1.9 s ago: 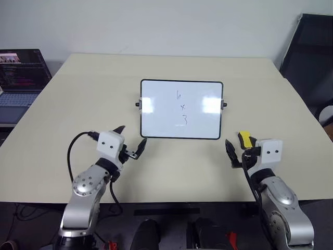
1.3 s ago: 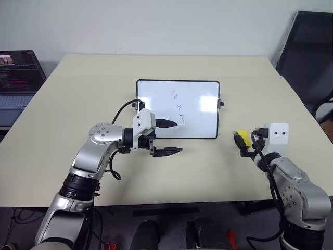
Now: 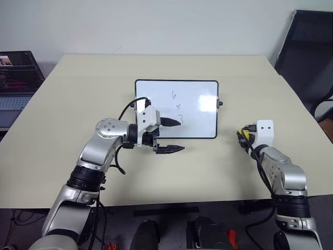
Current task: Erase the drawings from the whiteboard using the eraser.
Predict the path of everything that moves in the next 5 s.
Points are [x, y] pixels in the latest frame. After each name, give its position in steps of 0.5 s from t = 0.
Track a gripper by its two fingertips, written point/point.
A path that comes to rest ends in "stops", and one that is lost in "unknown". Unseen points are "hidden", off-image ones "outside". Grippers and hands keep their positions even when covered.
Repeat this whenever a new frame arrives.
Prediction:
yellow and black eraser: [244, 137] [233, 123] [202, 99] [176, 90] [176, 91] [178, 93] [178, 97] [178, 103] [181, 106] [185, 110] [184, 103]
left gripper: [181, 124]/[185, 148] [161, 116]/[173, 135] [145, 106]/[161, 122] [140, 105]/[157, 120] [142, 106]/[159, 121] [144, 107]/[161, 122] [147, 108]/[163, 123] [145, 109]/[161, 124] [141, 111]/[157, 126] [137, 114]/[153, 129] [140, 114]/[155, 130]
right gripper: [237, 133]/[250, 133] [224, 120]/[236, 118] [194, 99]/[204, 94] [170, 93]/[180, 87] [170, 94]/[180, 88] [173, 96]/[182, 90] [173, 100]/[183, 94] [172, 106]/[181, 100] [174, 108]/[184, 102] [176, 110]/[187, 105] [177, 105]/[187, 99]

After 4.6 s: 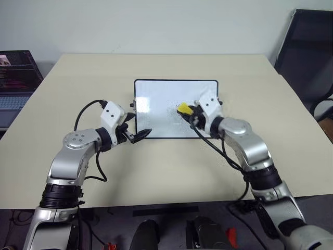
yellow and black eraser: [186, 110] [184, 103] [185, 101] [181, 106] [179, 107] [183, 99] [190, 114] [193, 126] [184, 112] [185, 117] [187, 114]
left gripper: [136, 114]/[152, 129] [140, 114]/[156, 130] [143, 116]/[158, 131] [145, 117]/[160, 133] [146, 118]/[161, 134] [146, 119]/[161, 135] [145, 123]/[159, 139] [144, 127]/[158, 142] [147, 128]/[160, 145] [149, 130]/[161, 147] [150, 130]/[163, 147]
right gripper: [177, 111]/[187, 106] [177, 105]/[187, 99] [180, 104]/[189, 97] [175, 109]/[185, 103] [173, 110]/[183, 104] [175, 101]/[186, 95] [181, 115]/[192, 109] [184, 127]/[195, 121] [178, 115]/[188, 108] [180, 120]/[189, 114] [181, 117]/[191, 110]

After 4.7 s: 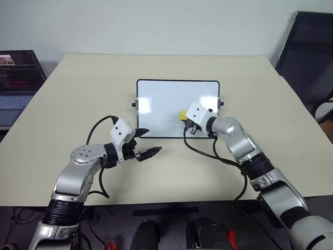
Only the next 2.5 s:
yellow and black eraser: [186, 117] [187, 111] [190, 116] [228, 134] [241, 137] [242, 137]
left gripper: [150, 130]/[162, 147] [151, 129]/[163, 146] [152, 127]/[165, 145] [179, 128]/[186, 149] [198, 130]/[201, 154] [200, 131]/[204, 155]
right gripper: [181, 120]/[190, 114] [182, 115]/[191, 108] [184, 118]/[194, 112] [220, 132]/[232, 130] [234, 134]/[246, 133] [232, 131]/[252, 131]

